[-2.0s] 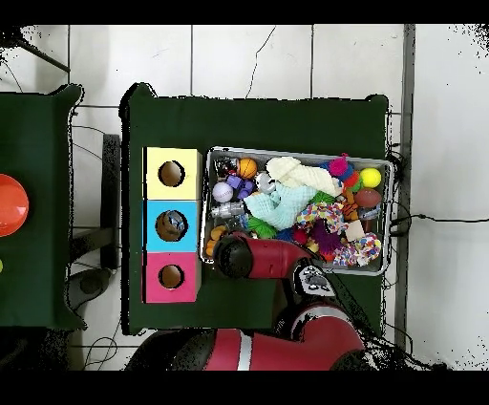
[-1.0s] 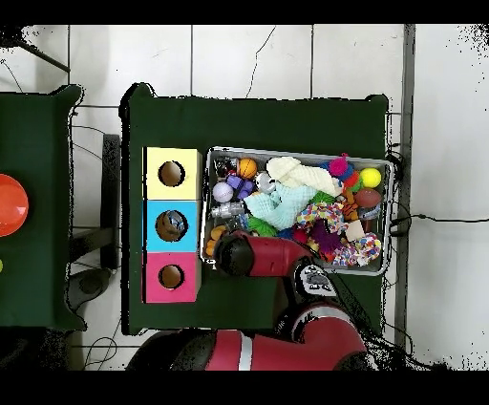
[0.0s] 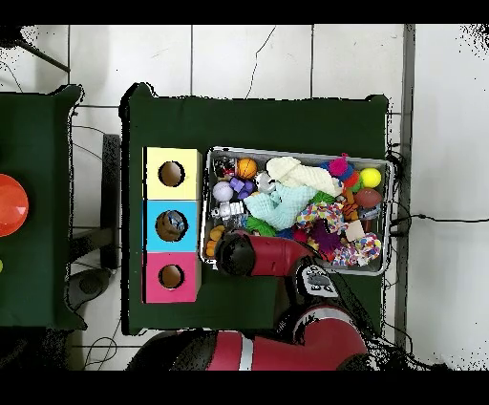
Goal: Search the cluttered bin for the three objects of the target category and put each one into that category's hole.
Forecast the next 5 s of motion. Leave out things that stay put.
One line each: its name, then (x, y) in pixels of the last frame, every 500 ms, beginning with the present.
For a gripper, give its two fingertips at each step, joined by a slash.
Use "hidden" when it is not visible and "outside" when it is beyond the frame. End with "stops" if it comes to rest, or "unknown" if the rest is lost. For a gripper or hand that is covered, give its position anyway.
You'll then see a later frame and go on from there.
gripper: (242, 234)/(242, 234) (243, 232)/(243, 232) (254, 232)/(254, 232) (263, 230)/(263, 230) (263, 227)/(263, 227) (258, 232)/(258, 232) (243, 237)/(243, 237) (231, 250)/(231, 250) (229, 257)/(229, 257) (230, 252)/(230, 252) (229, 242)/(229, 242)

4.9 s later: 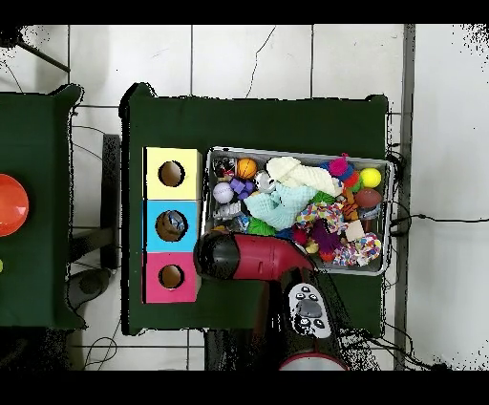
gripper: (229, 242)/(229, 242) (230, 231)/(230, 231) (235, 225)/(235, 225) (242, 225)/(242, 225) (242, 225)/(242, 225) (241, 225)/(241, 225) (233, 227)/(248, 227) (234, 226)/(248, 226) (239, 225)/(253, 225) (242, 223)/(256, 223) (240, 227)/(254, 227)

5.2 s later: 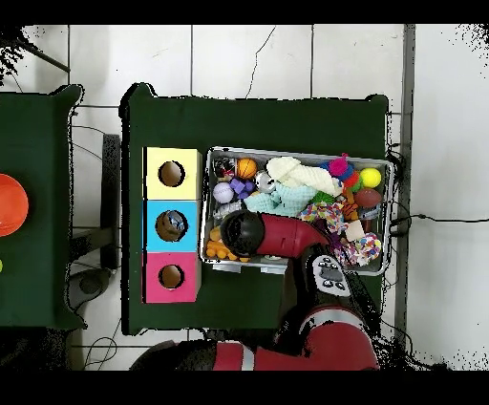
gripper: (240, 227)/(254, 227) (241, 226)/(251, 226) (246, 224)/(247, 224) (246, 224)/(247, 224) (248, 221)/(249, 221) (250, 232)/(250, 232) (251, 229)/(251, 229) (256, 221)/(256, 221) (254, 222)/(254, 222) (249, 236)/(249, 236) (241, 244)/(241, 244)

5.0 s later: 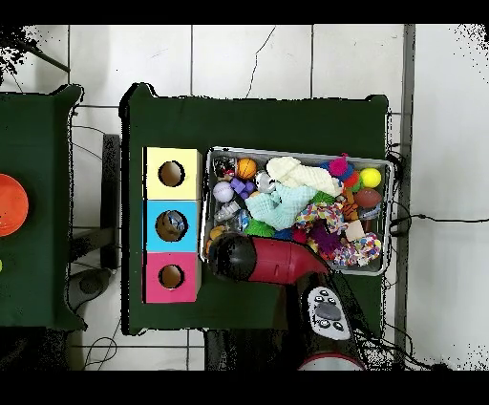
gripper: (241, 244)/(241, 244) (230, 239)/(230, 239) (227, 234)/(229, 234) (226, 234)/(240, 232) (228, 231)/(242, 230) (240, 228)/(255, 228) (243, 224)/(258, 224) (236, 221)/(251, 221) (231, 219)/(245, 218) (230, 216)/(244, 215) (230, 215)/(245, 214)

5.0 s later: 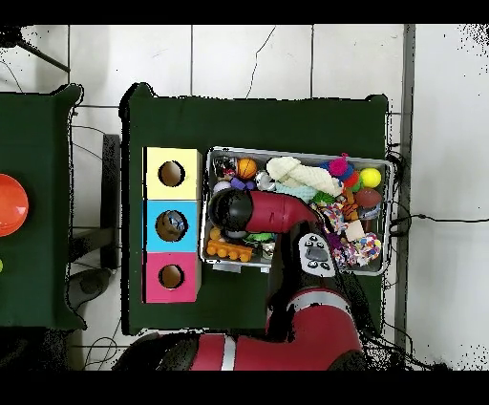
gripper: (230, 215)/(244, 214) (232, 216)/(246, 215) (241, 216)/(255, 215) (245, 213)/(260, 212) (243, 213)/(257, 212) (243, 213)/(257, 212) (243, 212)/(257, 211) (237, 213)/(251, 212) (234, 213)/(249, 211) (232, 218)/(246, 217) (230, 221)/(244, 220)

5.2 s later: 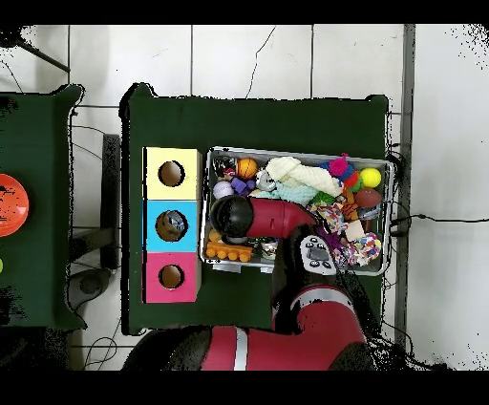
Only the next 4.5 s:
gripper: (230, 221)/(244, 220) (232, 220)/(246, 219) (239, 220)/(253, 219) (241, 219)/(254, 218) (239, 216)/(253, 215) (244, 215)/(246, 214) (243, 213)/(243, 213) (245, 211)/(245, 211) (252, 208)/(252, 208) (258, 204)/(258, 204)

